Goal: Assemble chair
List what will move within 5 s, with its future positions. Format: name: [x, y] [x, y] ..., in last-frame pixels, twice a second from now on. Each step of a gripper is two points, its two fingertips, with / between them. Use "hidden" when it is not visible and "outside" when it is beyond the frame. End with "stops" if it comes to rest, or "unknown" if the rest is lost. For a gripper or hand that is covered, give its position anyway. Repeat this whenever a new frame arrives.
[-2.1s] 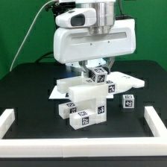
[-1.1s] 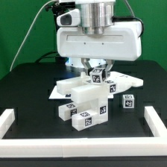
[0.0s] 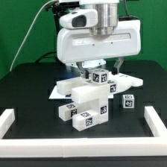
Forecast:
gripper: [88, 78]/[112, 75] [92, 78]/[107, 75] [93, 77]/[105, 77] [96, 77]/[106, 78] [90, 77]/[114, 78] [89, 78]/[115, 75] [90, 79]/[111, 74] [96, 78]/[106, 76] [94, 77]/[106, 77] [96, 77]/[105, 78] [89, 78]/[114, 77]

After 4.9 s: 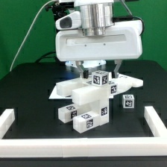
gripper: [88, 78]/[112, 77] [88, 80]/[114, 76] [90, 82]/[107, 78] [93, 80]/[105, 79] [94, 80]/[105, 80] [92, 79]/[108, 81] [89, 81]/[115, 79] [91, 83]/[113, 78] [95, 81]/[108, 79] [96, 81]/[108, 80] [98, 80]/[109, 81]

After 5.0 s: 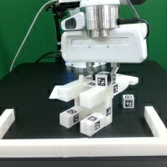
white chair assembly: [94, 99] [95, 99] [95, 100] [95, 100] [95, 100] [96, 100] [96, 99] [97, 99] [100, 98] [98, 100] [96, 102]
white cube nut with tags: [103, 80] [104, 80] [105, 80] [105, 80] [105, 80] [107, 80] [107, 80] [107, 80] [106, 80] [99, 83] [93, 86]
gripper: [98, 80]/[109, 81] [100, 80]/[109, 81] [98, 79]/[114, 81] [96, 80]/[123, 78] [95, 83]/[119, 79] [101, 82]/[113, 80] [101, 81]/[113, 81] [102, 81]/[113, 81] [104, 81]/[113, 82] [96, 83]/[104, 85] [88, 87]/[96, 89]

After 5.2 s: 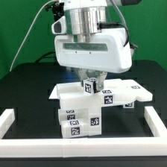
white chair assembly: [96, 103] [95, 103] [92, 103] [93, 104] stops
white cube nut with tags: [91, 86] [91, 86] [87, 87] stops
gripper: [88, 87]/[97, 89] [88, 87]/[94, 90] [84, 88]/[86, 91] [88, 88]/[87, 91] [89, 86]/[87, 93] [93, 60]/[93, 64] [94, 62]/[94, 66] [117, 44]/[129, 47] [117, 49]/[137, 50] [121, 56]/[144, 56] [121, 69]/[145, 66]

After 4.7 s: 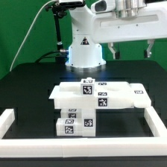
white cube nut with tags: hidden hidden hidden hidden hidden hidden hidden [118, 64] [115, 58] [98, 59] [88, 66]
gripper: [120, 58]/[145, 57] [122, 73]/[145, 69] [119, 82]/[142, 80] [120, 94]/[143, 92] [116, 103]/[139, 102] [122, 103]/[132, 102] [123, 102]/[133, 101] [111, 61]/[122, 59] [112, 57]/[123, 56] [94, 55]/[105, 54] [79, 69]/[91, 68]

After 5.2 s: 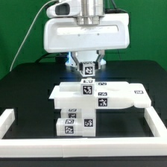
white cube nut with tags: [88, 69] [92, 72] [90, 73] [88, 74] [88, 75] [88, 75] [88, 75] [88, 75] [87, 75] [84, 75] [85, 75]
gripper: [83, 70]/[95, 69] [86, 73]/[97, 72] [84, 75]/[95, 74] [83, 76]/[94, 75] [76, 76]/[101, 75] [75, 73]/[100, 71] [80, 75]/[96, 73] [82, 74]/[93, 73] [82, 74]/[93, 73] [84, 74]/[94, 75] [82, 74]/[97, 75]

